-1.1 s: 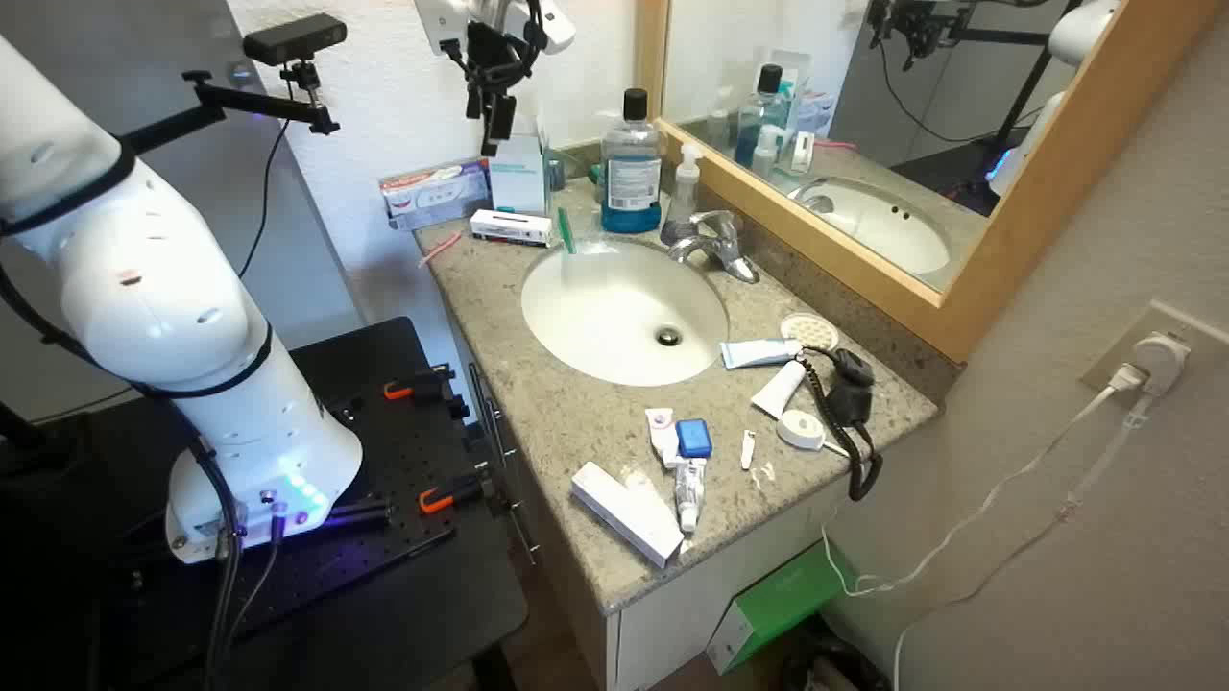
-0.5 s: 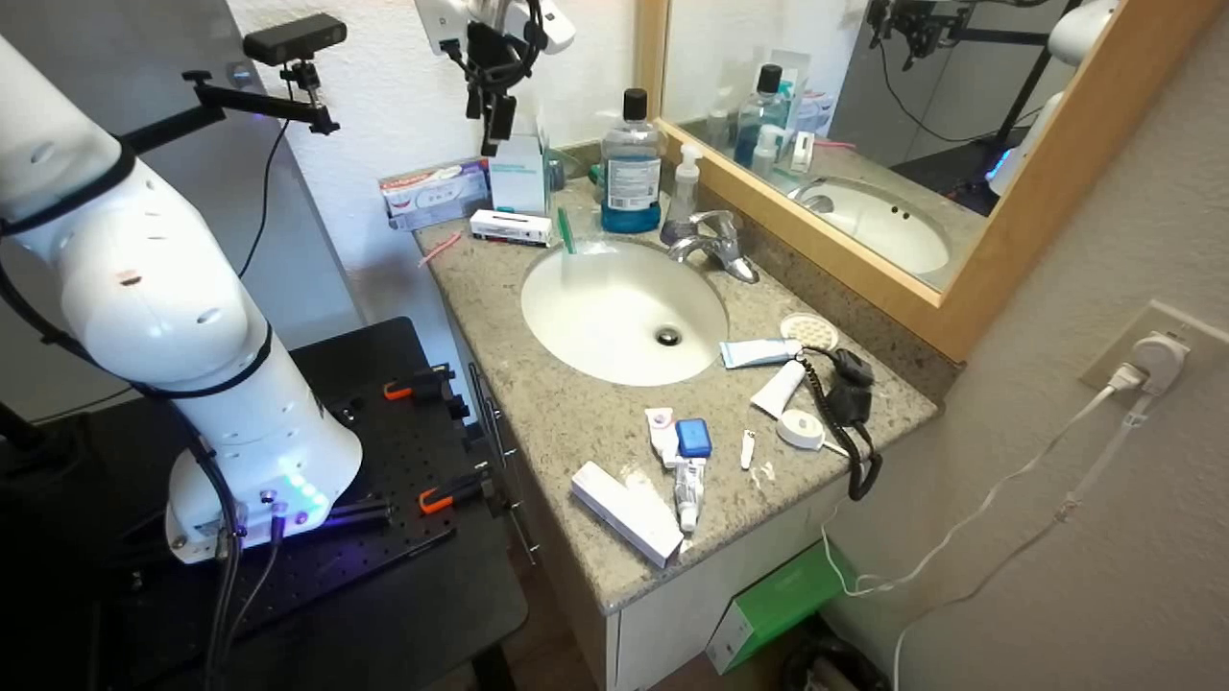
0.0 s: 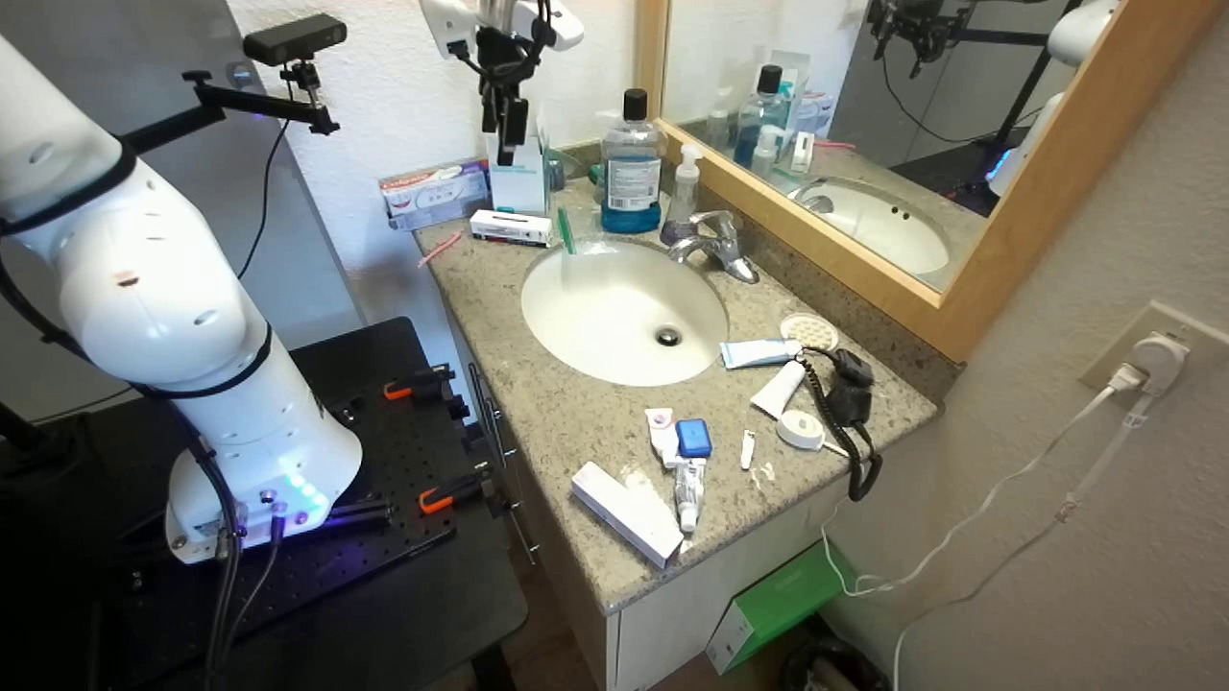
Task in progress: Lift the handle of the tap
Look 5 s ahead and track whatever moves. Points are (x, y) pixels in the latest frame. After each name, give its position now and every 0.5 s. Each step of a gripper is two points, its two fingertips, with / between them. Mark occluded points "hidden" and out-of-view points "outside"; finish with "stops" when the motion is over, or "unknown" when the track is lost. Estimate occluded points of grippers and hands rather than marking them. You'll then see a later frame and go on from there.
gripper: (506, 164)/(490, 133) (545, 181)/(530, 155) (576, 199)/(562, 173) (589, 201)/(573, 174) (625, 219)/(608, 190) (642, 223)/(633, 210) (662, 219)/(661, 219) (673, 220)/(673, 220) stops

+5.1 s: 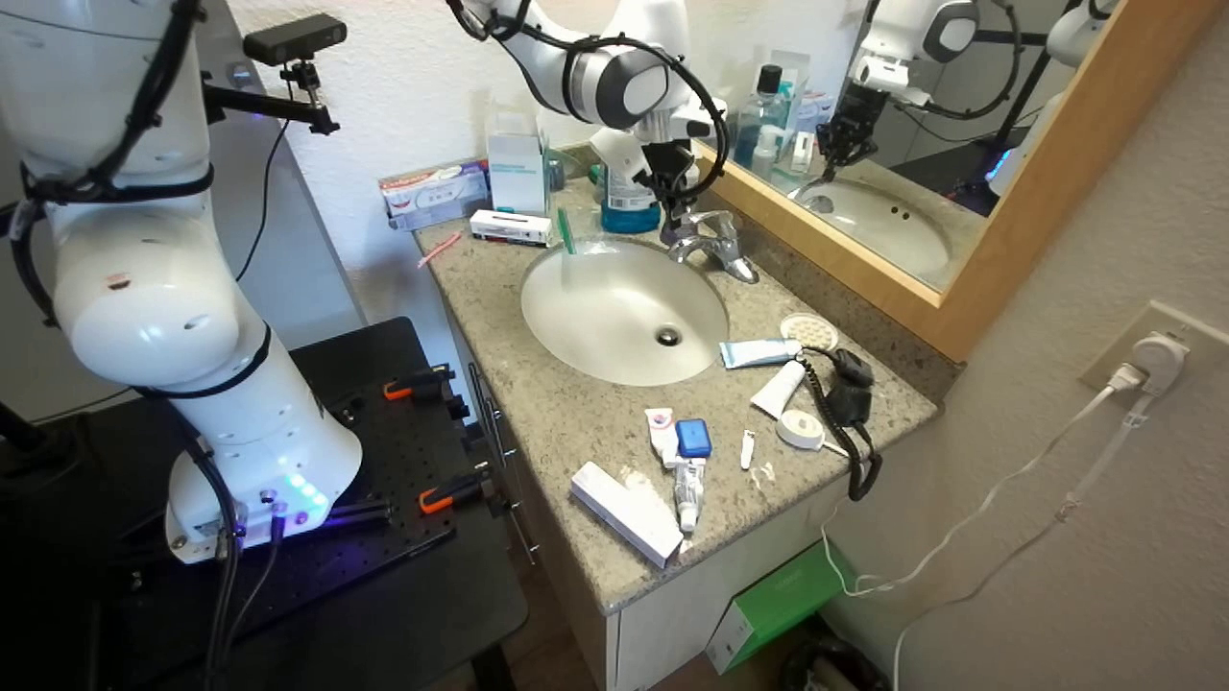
gripper: (675, 227)/(675, 227) (683, 229)/(683, 229) (685, 229)/(685, 229) (687, 227)/(686, 227) (688, 226)/(688, 226) (695, 217)/(695, 217) (700, 209)/(700, 209) (699, 208)/(699, 207) (669, 199)/(669, 199) (629, 203)/(629, 203) (595, 206)/(595, 205)

